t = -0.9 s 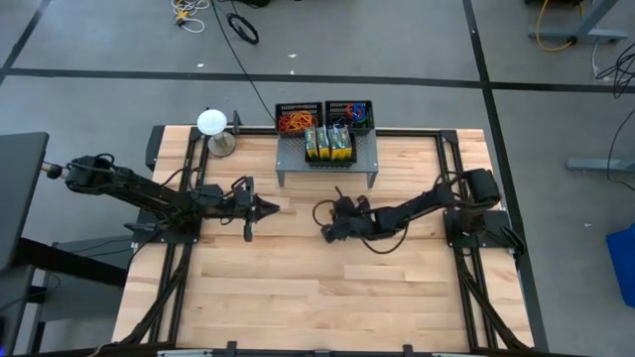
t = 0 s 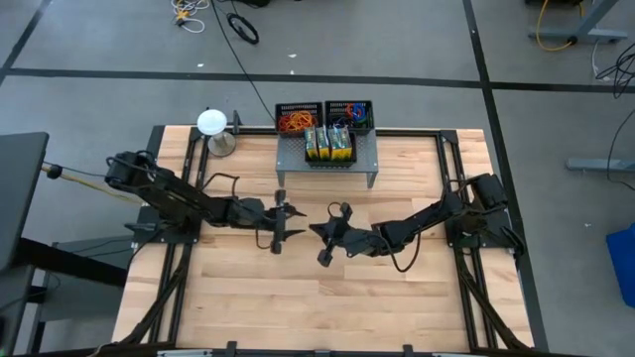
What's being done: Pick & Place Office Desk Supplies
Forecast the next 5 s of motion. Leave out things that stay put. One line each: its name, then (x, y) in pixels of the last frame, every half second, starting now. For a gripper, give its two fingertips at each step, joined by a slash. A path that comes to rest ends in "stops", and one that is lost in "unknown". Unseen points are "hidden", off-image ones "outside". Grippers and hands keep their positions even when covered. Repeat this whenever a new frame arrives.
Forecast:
yellow rubber band: (306, 225) (292, 181) (278, 137) (291, 104) (301, 108) (298, 116) (295, 117) (288, 118) stops
robot's left gripper: (307, 215)/(306, 229) (306, 216)/(306, 216) (275, 139)/(275, 139) (291, 94)/(291, 94) (298, 106)/(299, 108) (289, 99)/(294, 109) (299, 128)/(299, 131) (293, 177)/(293, 178) (284, 198)/(284, 198) (261, 184)/(261, 184) (251, 185)/(251, 185)
robot's right gripper: (310, 226)/(310, 225) (309, 228)/(310, 226) (310, 233)/(314, 226) (312, 230)/(312, 229) (311, 230)/(311, 229) (308, 230)/(308, 229) (312, 229)/(313, 229) (356, 222)/(356, 222) (384, 207)/(384, 207) (395, 198)/(395, 198) (401, 182)/(401, 182)

